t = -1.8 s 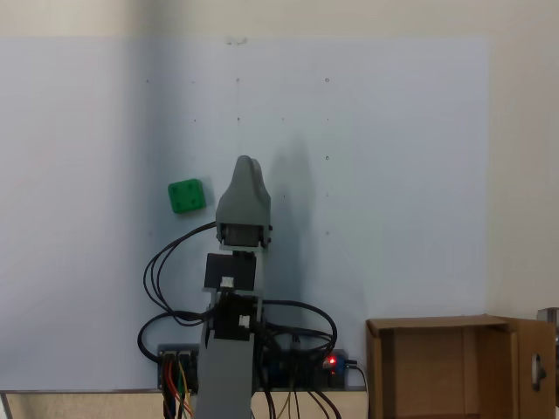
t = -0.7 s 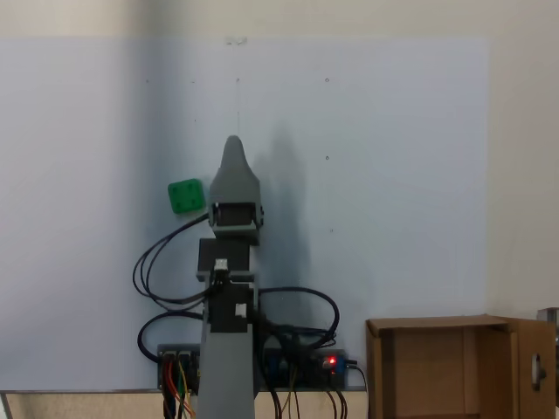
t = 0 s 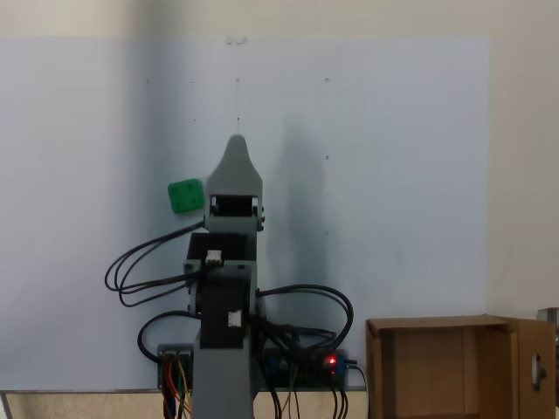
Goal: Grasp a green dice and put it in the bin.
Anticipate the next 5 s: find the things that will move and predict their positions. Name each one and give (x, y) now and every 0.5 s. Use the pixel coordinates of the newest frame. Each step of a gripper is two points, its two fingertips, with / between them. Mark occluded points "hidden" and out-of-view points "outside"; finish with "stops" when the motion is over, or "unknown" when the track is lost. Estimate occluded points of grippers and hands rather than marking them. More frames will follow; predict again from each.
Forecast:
gripper: (238, 135)/(236, 175) (225, 179)/(226, 226) (196, 187)/(201, 237) (158, 179)/(171, 227) (165, 175)/(176, 224) (173, 177)/(182, 225) (178, 172)/(186, 219) (187, 181)/(193, 225) (186, 176)/(193, 220) (191, 179)/(196, 221) (196, 195)/(199, 223)

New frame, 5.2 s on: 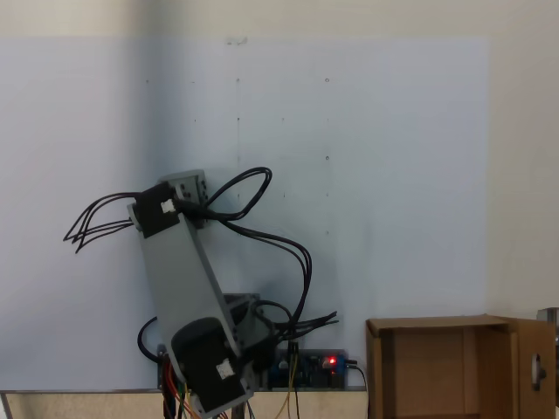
green dice: hidden hidden hidden hidden (411, 302) (444, 370) (467, 369) hidden (446, 402) stops
gripper: (196, 200)/(199, 221) (196, 196)/(198, 218) (180, 171)/(181, 197) (273, 160)/(263, 183) (435, 293)/(410, 302) (471, 373)/(445, 374) (489, 376)/(448, 376) (527, 389)/(479, 381) (498, 169)/(449, 192) (211, 58)/(219, 109) (171, 106)/(187, 143)

